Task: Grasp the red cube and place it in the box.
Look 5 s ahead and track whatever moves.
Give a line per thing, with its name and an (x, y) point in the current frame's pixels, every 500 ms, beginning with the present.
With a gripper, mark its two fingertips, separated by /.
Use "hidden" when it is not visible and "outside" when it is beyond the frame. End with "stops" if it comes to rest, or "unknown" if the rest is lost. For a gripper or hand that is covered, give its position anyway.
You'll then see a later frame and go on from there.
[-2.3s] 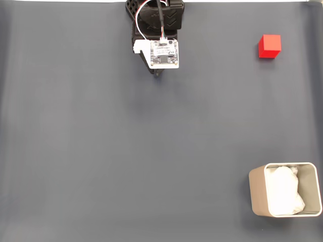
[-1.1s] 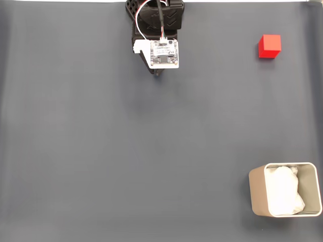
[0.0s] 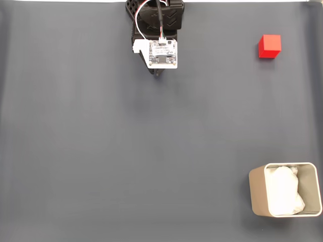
black gripper: (153, 74)/(157, 75) (154, 85)/(159, 86) (154, 96)/(160, 96) (155, 101)/(161, 102) (158, 105)/(164, 105) (175, 107)/(182, 106) (212, 95)/(218, 93) (232, 71)/(237, 66) (251, 47)/(255, 40) (266, 29)/(270, 17) (263, 36)/(268, 13)

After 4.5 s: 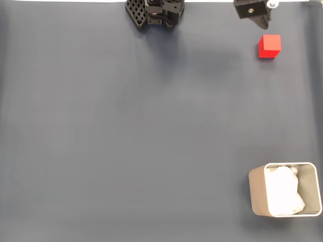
black gripper: (266, 29)/(270, 17) (263, 36)/(268, 13) (265, 44)/(269, 16) (267, 47)/(270, 19) (269, 51)/(272, 21) (270, 53)/(273, 23) (271, 54)/(274, 24) (272, 55)/(275, 26) (273, 56)/(275, 27) (273, 55)/(275, 26) (273, 53)/(275, 25)

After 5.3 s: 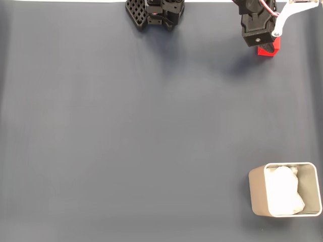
red cube: (269, 45) (269, 45) (269, 45) (269, 45) (269, 47) (273, 60) (280, 99) (274, 139) (280, 166) (292, 176) (300, 181)
black gripper: (273, 52)/(275, 24) (273, 52)/(275, 24) (270, 52)/(273, 29) (269, 53)/(272, 35) (268, 54)/(272, 38) (270, 66)/(276, 50) (273, 106)/(287, 88) (263, 145)/(284, 128) (267, 172)/(291, 156) (280, 183)/(304, 166) (288, 188)/(311, 171)

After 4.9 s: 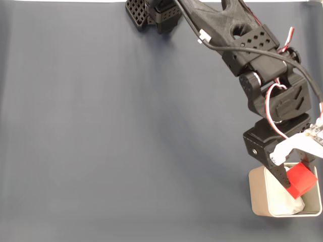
red cube: (300, 180) (300, 185) (300, 187) (299, 187) (294, 187) (284, 188) stops
black gripper: (288, 187)/(311, 170) (288, 191)/(311, 174) (288, 194)/(310, 176) (287, 194)/(310, 175) (287, 193)/(312, 172) (288, 193)/(317, 165) (288, 193)/(318, 164) (287, 192)/(312, 170) (273, 190)/(280, 188) (217, 171)/(224, 171) (174, 132)/(181, 132)

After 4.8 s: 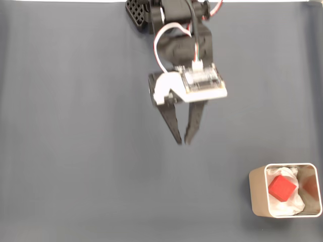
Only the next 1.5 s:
black gripper: (180, 144)/(187, 144) (165, 115)/(171, 115) (155, 86)/(160, 87) (153, 74)/(159, 76)

